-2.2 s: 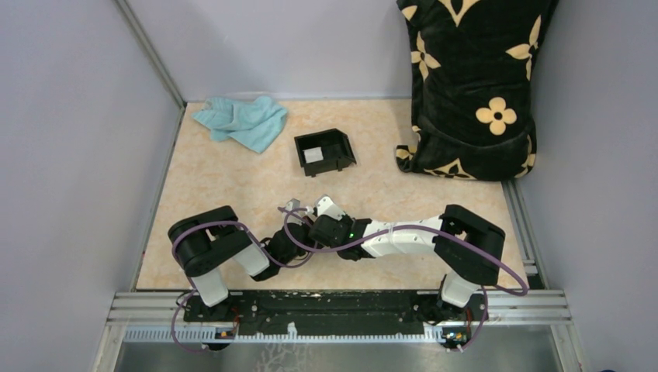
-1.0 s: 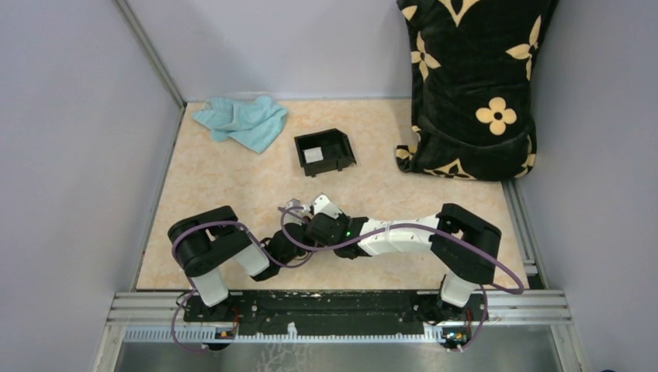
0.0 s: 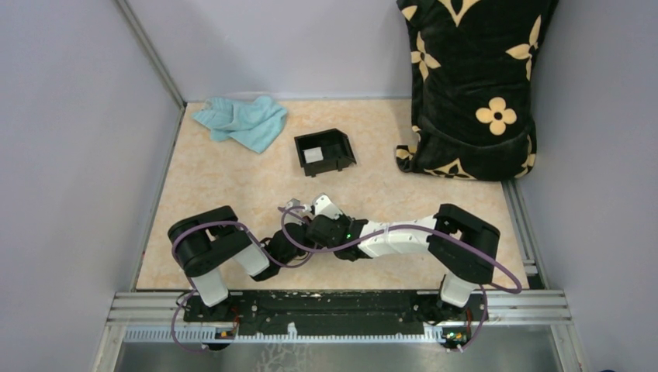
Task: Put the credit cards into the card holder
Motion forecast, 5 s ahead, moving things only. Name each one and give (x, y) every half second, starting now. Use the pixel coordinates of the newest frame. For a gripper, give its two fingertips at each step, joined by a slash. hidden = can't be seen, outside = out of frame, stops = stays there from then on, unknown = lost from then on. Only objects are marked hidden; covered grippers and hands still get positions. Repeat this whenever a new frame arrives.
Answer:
robot's left gripper: (336, 233)/(336, 233) (336, 233)/(336, 233) (336, 233)/(336, 233) (337, 235)/(337, 235) (339, 238)/(339, 238) (337, 239)/(342, 238) (332, 247)/(337, 246) (335, 253)/(338, 252) stops

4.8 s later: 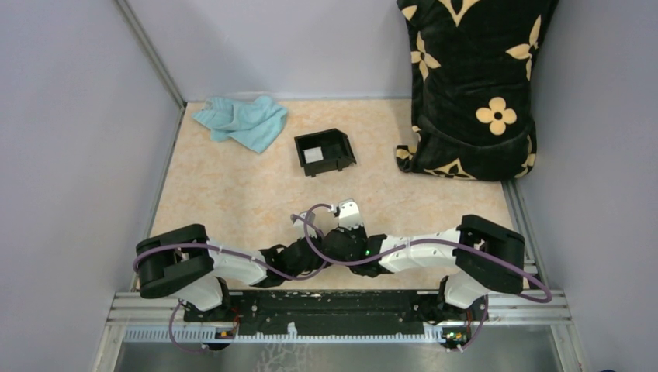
robot's right gripper: (351, 236)/(352, 236) (352, 237)/(352, 237) (349, 237)/(349, 236) (347, 236)/(348, 236) (345, 238)/(355, 235) (359, 234)/(373, 231) (367, 242)/(380, 242) (364, 240)/(374, 243) (359, 240)/(368, 243) (357, 240)/(365, 242) (355, 238)/(363, 240)

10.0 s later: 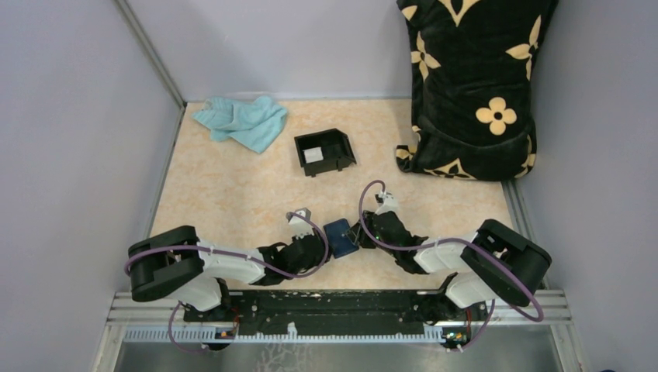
robot's left gripper: (330, 246)/(332, 246) (330, 246)/(333, 245) (325, 246)/(331, 245) (324, 245)/(331, 244) (321, 246)/(336, 243) (318, 242)/(335, 240) (317, 239)/(333, 236) stops

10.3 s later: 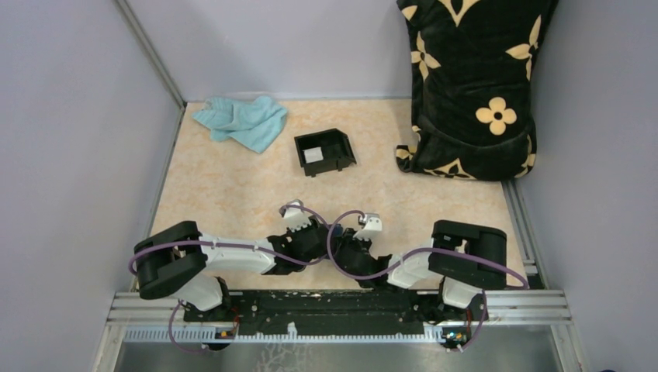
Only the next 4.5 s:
navy blue card holder: (331, 243) (331, 248) (331, 254) (334, 257) (335, 257) (338, 255) (341, 254) stops
robot's left gripper: (318, 240)/(328, 235) (319, 240)/(329, 235) (325, 242)/(334, 237) (314, 249)/(323, 244) (312, 259)/(320, 257) (318, 262)/(325, 261) stops
robot's right gripper: (335, 240)/(342, 240) (334, 245)/(345, 245) (338, 251)/(351, 250) (343, 247)/(356, 244) (343, 242)/(351, 240) (343, 244)/(343, 244) (341, 251)/(341, 251) (340, 241)/(340, 241) (340, 250)/(340, 250) (339, 241)/(339, 241)

